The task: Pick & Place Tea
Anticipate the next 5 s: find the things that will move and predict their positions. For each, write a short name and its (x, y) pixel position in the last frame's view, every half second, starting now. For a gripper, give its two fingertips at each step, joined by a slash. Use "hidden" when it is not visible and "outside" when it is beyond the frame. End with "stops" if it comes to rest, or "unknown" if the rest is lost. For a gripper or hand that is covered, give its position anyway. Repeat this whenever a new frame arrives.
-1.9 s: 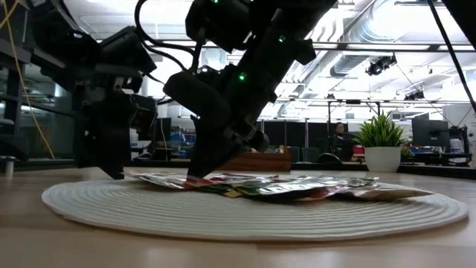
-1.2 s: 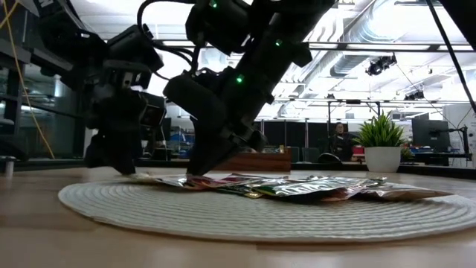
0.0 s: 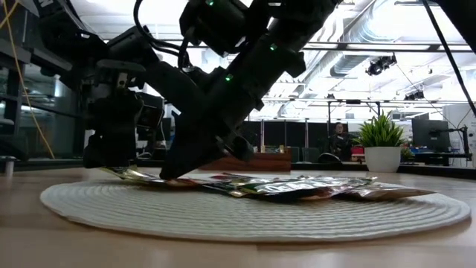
green and yellow tea packet: (137, 176) (134, 173) (136, 170) (155, 156) (178, 128) (196, 101) (197, 99) (199, 96) (202, 98) (227, 119) (270, 112)
robot's left gripper: (128, 160)/(134, 140) (130, 155)/(132, 145) (132, 152)/(132, 152) (152, 127)/(152, 127) (193, 74)/(193, 74) (191, 73)/(191, 73) (192, 69)/(192, 69) (194, 65)/(194, 65) (195, 70)/(195, 70) (176, 88)/(170, 86) (188, 80)/(182, 74)
robot's right gripper: (171, 186)/(171, 186) (169, 184)/(169, 184) (174, 164)/(174, 164) (197, 101)/(197, 101) (214, 74)/(215, 75) (201, 58)/(207, 67) (199, 79)/(205, 86) (196, 76)/(199, 79) (198, 78)/(198, 78) (221, 105)/(221, 105) (276, 97)/(276, 97)

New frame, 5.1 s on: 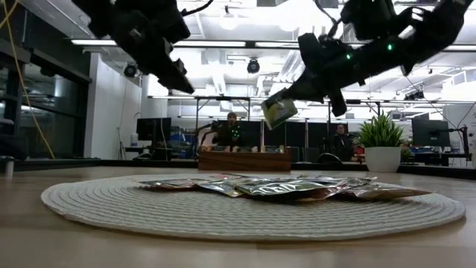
green and yellow tea packet: (279, 109) (289, 115) (269, 132) (272, 139) (274, 147) (274, 150) stops
robot's left gripper: (193, 76)/(188, 68) (214, 55)/(211, 44) (221, 53)/(219, 43) (220, 51)/(217, 40) (218, 53)/(214, 42) (217, 54)/(213, 43) (217, 54)/(213, 43) (213, 61)/(208, 51) (205, 74)/(200, 65) (195, 82)/(189, 70) (200, 61)/(196, 43)
robot's right gripper: (281, 97)/(281, 97) (290, 106)/(290, 106) (270, 121)/(270, 121) (271, 131)/(271, 131) (275, 137)/(275, 137) (273, 135)/(278, 139) (256, 110)/(260, 114) (237, 112)/(237, 113) (265, 126)/(265, 126) (317, 134)/(317, 134) (330, 114)/(330, 114)

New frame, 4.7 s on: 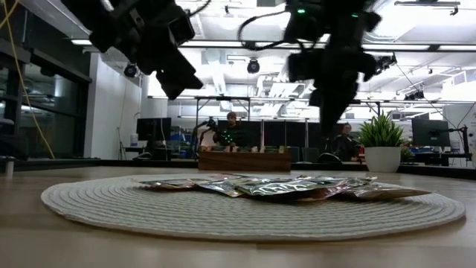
green and yellow tea packet: (289, 186) (289, 186) (289, 186) (289, 186) (289, 186) (289, 186) (289, 188) (301, 190) (297, 189) stops
red foil tea packet: (308, 193) (308, 193) (308, 193) (308, 193) (308, 193) (308, 193) (308, 193) (321, 193) (315, 193) stops
robot's left gripper: (203, 68)/(197, 53) (203, 61)/(198, 45) (236, 100)/(234, 90) (260, 101)/(260, 98) (267, 104)/(275, 88) (279, 129)/(295, 121) (263, 145)/(276, 141) (265, 178)/(281, 179) (256, 182)/(271, 187) stops
robot's right gripper: (323, 137)/(323, 137) (329, 92)/(329, 92) (340, 75)/(340, 75) (353, 67)/(353, 67) (358, 68)/(358, 68) (373, 86)/(373, 86) (377, 87)/(377, 87) (386, 78)/(386, 78) (363, 96)/(367, 121) (328, 124)/(343, 159) (326, 139)/(346, 171)

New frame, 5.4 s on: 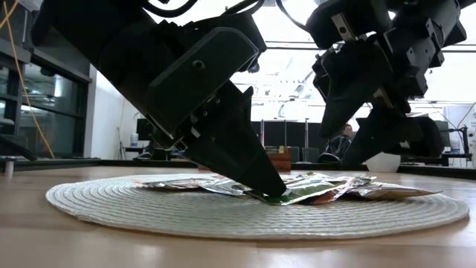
green and yellow tea packet: (297, 189) (298, 187) (300, 186) (302, 184) (300, 177) (297, 168) (319, 99) (311, 74) (293, 103) (276, 121) (270, 131)
robot's left gripper: (257, 182)/(271, 186) (257, 182)/(271, 186) (258, 181)/(272, 186) (258, 182)/(272, 186) (270, 167)/(285, 164) (240, 94)/(245, 83) (188, 77)/(188, 75) (195, 95)/(198, 90) (202, 89)/(205, 76) (212, 80)/(214, 65) (214, 80)/(216, 63)
robot's right gripper: (325, 137)/(345, 165) (321, 155)/(344, 185) (312, 156)/(334, 186) (322, 171)/(323, 173) (324, 170)/(325, 170) (327, 169)/(327, 169) (338, 84)/(338, 84) (321, 61)/(321, 61) (301, 99)/(301, 99) (279, 111)/(279, 111) (275, 125)/(275, 125)

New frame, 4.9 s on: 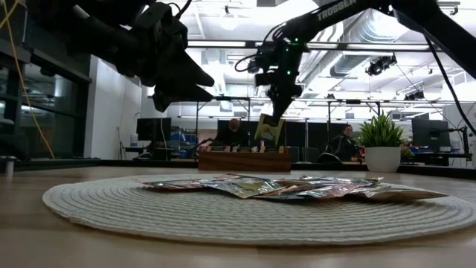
green and yellow tea packet: (270, 130) (271, 137) (274, 142) (274, 142) (274, 153) stops
robot's left gripper: (214, 80)/(216, 63) (211, 83)/(213, 67) (210, 85)/(211, 69) (208, 88)/(209, 72) (207, 88)/(208, 71) (208, 87)/(208, 71) (207, 86)/(207, 70) (191, 71)/(189, 48) (163, 80)/(160, 48) (194, 91)/(198, 56) (180, 125)/(190, 101)
robot's right gripper: (275, 122)/(275, 122) (276, 133)/(276, 133) (280, 134)/(280, 134) (280, 134)/(280, 134) (281, 134)/(281, 134) (284, 122)/(284, 124) (280, 69)/(280, 72) (268, 43)/(268, 44) (260, 88)/(260, 88) (268, 121)/(268, 121) (274, 146)/(274, 146)

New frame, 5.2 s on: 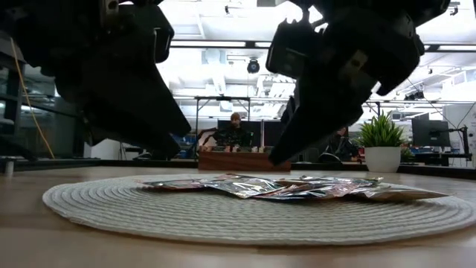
green and yellow tea packet: (245, 187) (245, 187) (236, 185) (235, 184) (229, 183) (223, 181) (223, 171) (227, 156) (231, 140) (243, 100) (251, 88)
round white woven placemat: (262, 209) (262, 209) (255, 208) (254, 207) (249, 206) (244, 205) stops
red foil tea packet: (309, 191) (309, 191) (301, 191) (300, 191) (295, 191) (290, 191) stops
tan foil tea packet: (397, 194) (397, 194) (388, 193) (387, 193) (381, 192) (376, 192) stops
robot's left gripper: (182, 122)/(193, 97) (187, 124)/(200, 99) (194, 142)/(210, 120) (191, 156)/(209, 135) (190, 156)/(208, 133) (191, 155)/(209, 133) (199, 147)/(201, 144) (199, 147)/(200, 147) (203, 100)/(203, 100) (214, 62)/(214, 62) (225, 55)/(225, 55)
robot's right gripper: (272, 159)/(272, 159) (267, 175)/(267, 175) (264, 191)/(264, 191) (263, 191)/(263, 191) (258, 188)/(258, 188) (250, 182)/(250, 182) (249, 181)/(249, 181) (243, 151)/(243, 151) (247, 50)/(247, 50) (262, 41)/(259, 57) (270, 49)/(265, 75)

